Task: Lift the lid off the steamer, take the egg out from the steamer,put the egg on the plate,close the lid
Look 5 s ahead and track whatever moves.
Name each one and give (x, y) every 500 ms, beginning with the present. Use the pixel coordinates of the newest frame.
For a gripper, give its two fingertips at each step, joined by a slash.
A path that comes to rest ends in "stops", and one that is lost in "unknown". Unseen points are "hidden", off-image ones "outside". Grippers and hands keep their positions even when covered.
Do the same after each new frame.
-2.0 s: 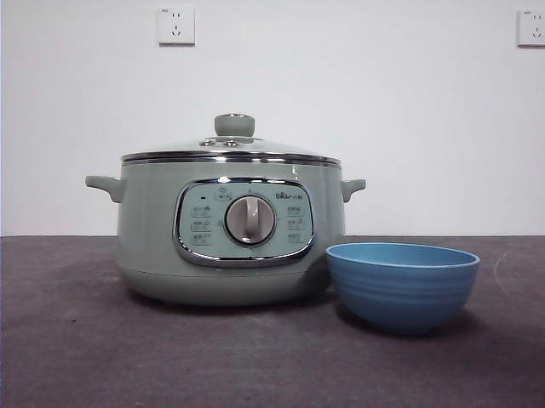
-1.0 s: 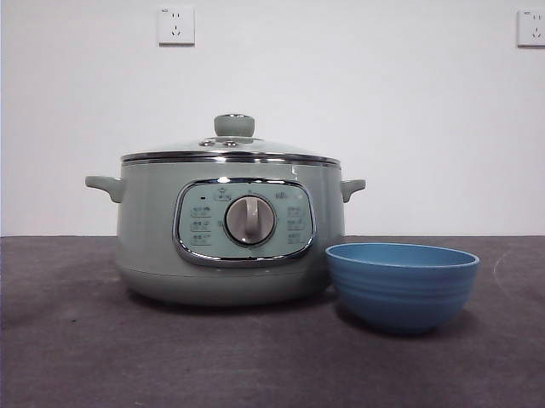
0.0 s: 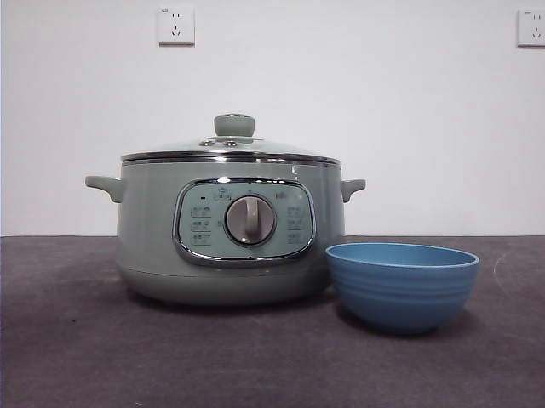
glass lid with green knob: (231, 147) (231, 147) (231, 147) (231, 147) (231, 147) (231, 147) (231, 147) (231, 130) (231, 104) hidden hidden
left gripper: outside outside outside outside (201, 86)/(253, 63) (215, 131)/(265, 119) (219, 136)/(258, 130) (221, 115)/(253, 110) (218, 82)/(251, 77) outside outside
right gripper: outside outside outside outside outside outside outside outside outside (335, 26)/(385, 62) (208, 122)/(274, 149)

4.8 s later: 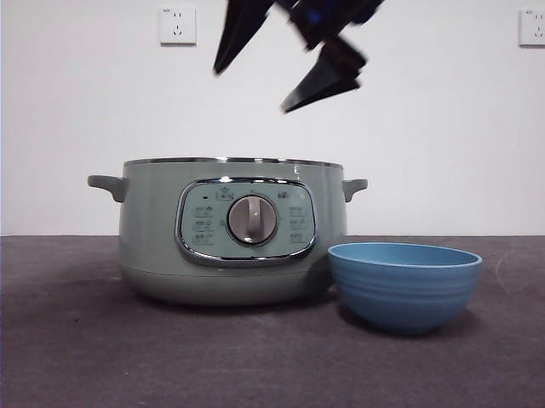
brown egg: hidden hidden hidden (304, 25) (370, 39) (403, 150) (399, 244) (397, 281) hidden hidden hidden
right gripper: (216, 73)/(283, 111) (194, 203)/(260, 213) (209, 222)/(252, 229) (251, 105)/(289, 115) (334, 56)/(374, 67) (365, 168)/(410, 170) (361, 264)/(407, 259) (359, 300)/(404, 295) (352, 296)/(411, 298) (346, 210)/(406, 214) outside

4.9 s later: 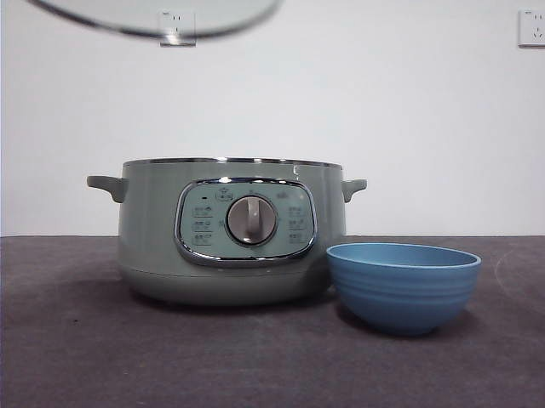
glass lid with green knob: (153, 3) (205, 92) (225, 129) (229, 140) (232, 144) stops
left gripper: outside (211, 86)/(244, 84) (219, 107)/(252, 106) (223, 123)/(254, 121) (224, 131)/(256, 128) (226, 137)/(257, 132) (222, 137)/(258, 131) (198, 107)/(251, 92) (176, 59)/(232, 33) outside outside

